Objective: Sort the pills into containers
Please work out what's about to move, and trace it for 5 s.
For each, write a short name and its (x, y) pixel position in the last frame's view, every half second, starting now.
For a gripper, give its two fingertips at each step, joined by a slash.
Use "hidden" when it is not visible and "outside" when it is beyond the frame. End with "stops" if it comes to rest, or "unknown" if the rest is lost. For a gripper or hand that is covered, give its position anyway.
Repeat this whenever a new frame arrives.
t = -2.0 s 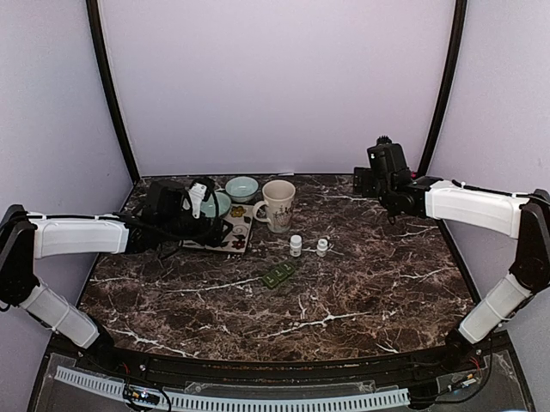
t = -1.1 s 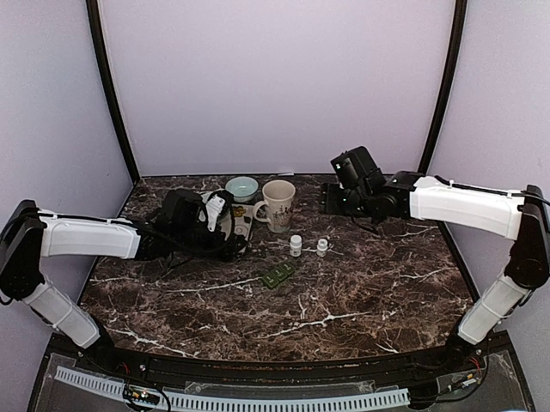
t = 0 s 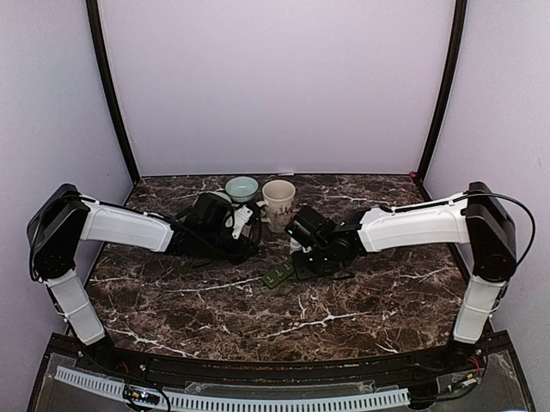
robot's left gripper: (250, 245)/(258, 251) (253, 255)/(258, 258) (250, 263)/(255, 267) (243, 258)/(256, 267) (242, 260)/(258, 272) (249, 265)/(263, 281) (254, 268)/(268, 285) (256, 265)/(268, 282) (261, 265)/(269, 277) (263, 269)/(270, 280) (272, 262)/(278, 273)
robot's right gripper: (298, 272)/(309, 270) (289, 278)/(300, 275) (283, 281)/(293, 278) (276, 280)/(286, 277) (275, 281)/(286, 278) (281, 283)/(293, 279) (290, 281)/(305, 277) (293, 281)/(310, 278) (295, 280)/(312, 275) (303, 266)/(323, 256) (310, 266)/(329, 247)

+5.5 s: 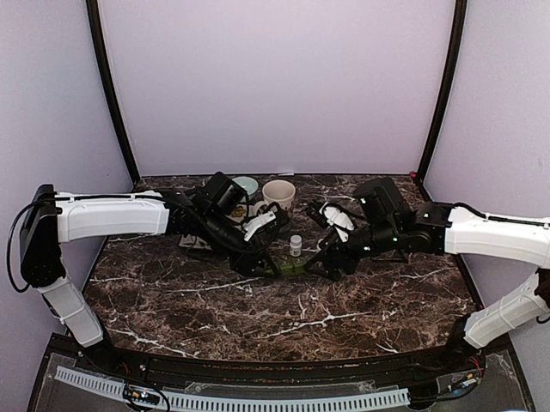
robot's right gripper: (305, 267)/(320, 246) (305, 268)/(315, 249) (306, 261)/(311, 245) (303, 264)/(307, 251) (301, 265)/(303, 255) (300, 265)/(302, 258) (299, 266)/(300, 260) (298, 267)/(299, 261) (296, 266)/(298, 261) stops

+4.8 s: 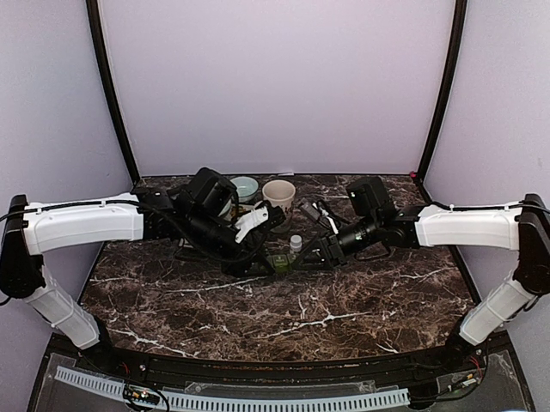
robot's right gripper: (294, 265)/(295, 260) (292, 261)/(293, 257) (291, 255)/(293, 254) (294, 251)/(301, 246) (300, 250)/(312, 234) (305, 253)/(315, 233) (299, 264)/(309, 241) (296, 270)/(304, 249) (297, 267)/(299, 262) (299, 261)/(299, 261) (298, 266)/(304, 253)

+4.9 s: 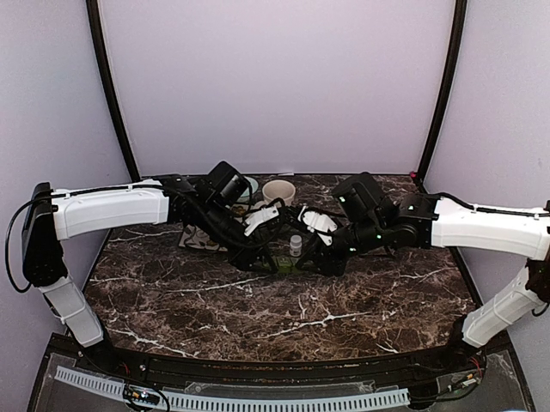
green pill organizer: (284, 264) (284, 264) (283, 264) (286, 263) (287, 261) (286, 255) (283, 243) (283, 236) (283, 229) (285, 226) (289, 223)
robot's left gripper: (272, 260)/(275, 271) (272, 260)/(275, 271) (271, 260)/(274, 271) (272, 253)/(276, 263) (274, 249)/(278, 259) (271, 254)/(275, 266) (272, 237)/(278, 250) (270, 228)/(277, 243) (270, 224)/(277, 239) (273, 223)/(280, 238) (281, 218)/(288, 233)
robot's right gripper: (298, 266)/(303, 252) (299, 268)/(304, 256) (296, 266)/(299, 260) (298, 262)/(298, 260) (303, 249)/(305, 246) (301, 238)/(314, 230) (302, 227)/(313, 231) (301, 220)/(311, 229) (296, 216)/(305, 228) (292, 215)/(300, 228) (292, 217)/(298, 227)

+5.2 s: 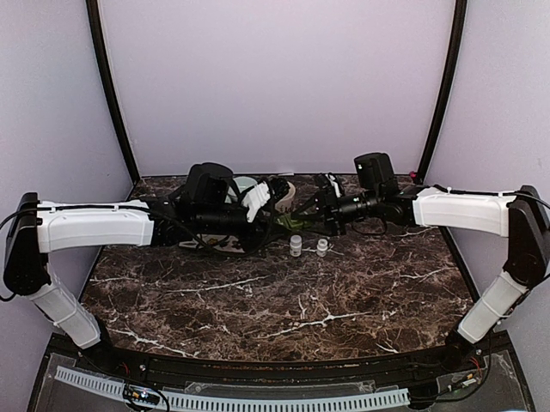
green pill organizer: (290, 222) (290, 224) (290, 226) (291, 227) (292, 230) (292, 231) (292, 231) (292, 232) (293, 232) (312, 239) (325, 252)
robot's left gripper: (282, 218)/(289, 233) (281, 223)/(288, 238) (277, 220)/(287, 239) (277, 218)/(286, 235) (270, 210)/(281, 226) (264, 205)/(276, 221) (263, 206)/(276, 221) (269, 214)/(279, 227) (271, 217)/(281, 229) (255, 193)/(273, 206) (247, 199)/(265, 212)
robot's right gripper: (292, 217)/(298, 227) (292, 220)/(295, 226) (292, 224)/(295, 229) (293, 222)/(295, 227) (293, 225)/(297, 230) (293, 225)/(296, 230) (293, 225)/(296, 230) (294, 225)/(297, 230) (295, 226)/(298, 231) (307, 230)/(311, 235) (333, 248)/(336, 253)

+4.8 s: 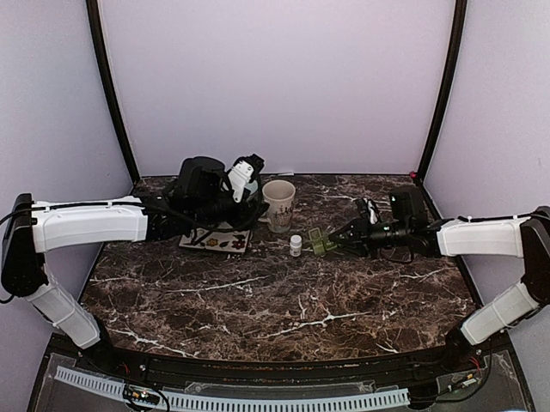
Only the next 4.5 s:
green pill organizer: (327, 244) (321, 265) (308, 270) (304, 272) (302, 275) stops
robot's left gripper: (250, 193)/(268, 206) (240, 204)/(258, 216) (233, 212)/(251, 223) (231, 212)/(249, 224) (225, 214)/(243, 225) (225, 214)/(243, 225) (223, 213)/(242, 222) (210, 204)/(235, 213) (201, 198)/(233, 208) (202, 202)/(233, 211)
robot's right gripper: (330, 238)/(333, 243) (326, 260)/(329, 265) (311, 262)/(312, 268) (304, 267)/(306, 273) (299, 270)/(306, 280) (308, 271)/(321, 284) (317, 253)/(336, 259) (315, 203)/(324, 202) (316, 181)/(348, 182) (309, 179)/(333, 178)

